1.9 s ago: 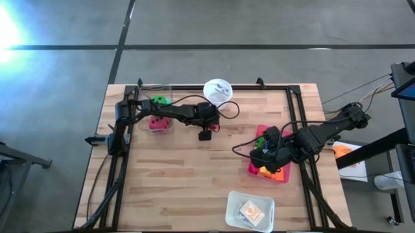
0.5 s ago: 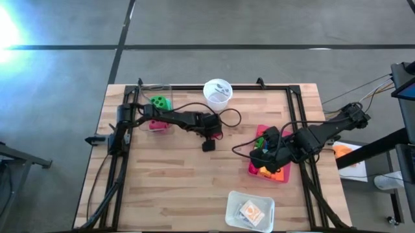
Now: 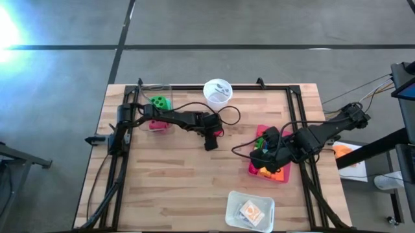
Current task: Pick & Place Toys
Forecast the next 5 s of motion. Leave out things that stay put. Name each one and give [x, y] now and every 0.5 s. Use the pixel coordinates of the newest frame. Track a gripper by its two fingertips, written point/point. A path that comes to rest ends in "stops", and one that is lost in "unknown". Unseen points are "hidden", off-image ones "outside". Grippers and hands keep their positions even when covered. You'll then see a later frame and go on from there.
magenta toy block: [217, 133] [219, 145] [222, 143] [225, 141] [227, 141] [228, 141] [228, 141] [228, 142] [229, 142] [239, 141] [259, 135]
robot's left gripper: [213, 132]/[214, 139] [214, 146]/[215, 151] [218, 146]/[218, 151] [222, 142]/[221, 145] [222, 144]/[221, 148] [222, 148]/[221, 152] [223, 147]/[222, 151] [223, 146]/[222, 153] [223, 145]/[223, 152] [223, 141]/[225, 148] [212, 130]/[213, 140]
robot's right gripper: [254, 155]/[267, 149] [253, 156]/[266, 149] [243, 150]/[255, 145] [236, 142]/[248, 137] [232, 141]/[245, 135] [227, 141]/[239, 135] [232, 139]/[232, 139] [232, 140]/[232, 140] [232, 141]/[232, 141] [239, 139]/[239, 139] [261, 138]/[261, 138]

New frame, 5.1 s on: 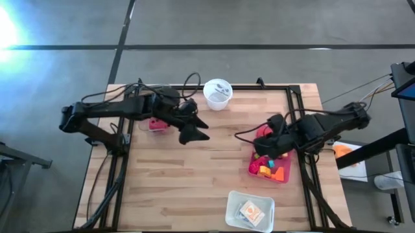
magenta toy block: [264, 134] [272, 140] hidden hidden hidden hidden hidden [276, 169] hidden hidden [278, 166]
robot's left gripper: [209, 128]/[209, 139] [197, 121]/[196, 135] [194, 121]/[192, 136] [194, 121]/[192, 136] [194, 121]/[192, 136] [194, 120]/[192, 135] [194, 120]/[192, 135] [194, 120]/[192, 135] [194, 120]/[192, 135] [194, 122]/[191, 137] [185, 121]/[184, 126]
robot's right gripper: [265, 140]/[265, 140] [281, 154]/[281, 154] [284, 161]/[284, 161] [282, 163]/[282, 163] [286, 160]/[286, 160] [282, 163]/[282, 163] [282, 166]/[283, 166] [282, 166]/[282, 166] [278, 168]/[284, 165] [277, 168]/[283, 165] [270, 163]/[270, 163]

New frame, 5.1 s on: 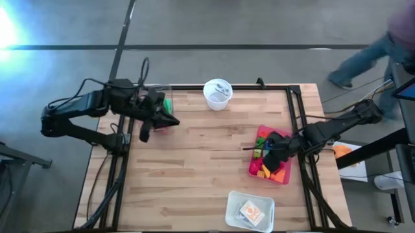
robot's left gripper: [181, 122]/[180, 124] [159, 123]/[159, 124] [161, 126]/[161, 127] [168, 132]/[168, 133] [166, 138]/[166, 138] [165, 138]/[164, 139] [164, 138]/[164, 139] [164, 135]/[164, 136] stops
robot's right gripper: [267, 160]/[267, 160] [262, 142]/[262, 142] [264, 142]/[264, 142] [255, 152]/[255, 151] [258, 153]/[258, 153] [257, 151]/[257, 151] [255, 153]/[255, 153] [264, 157]/[264, 157] [269, 157]/[268, 157] [277, 161]/[277, 160] [277, 161]/[276, 161]

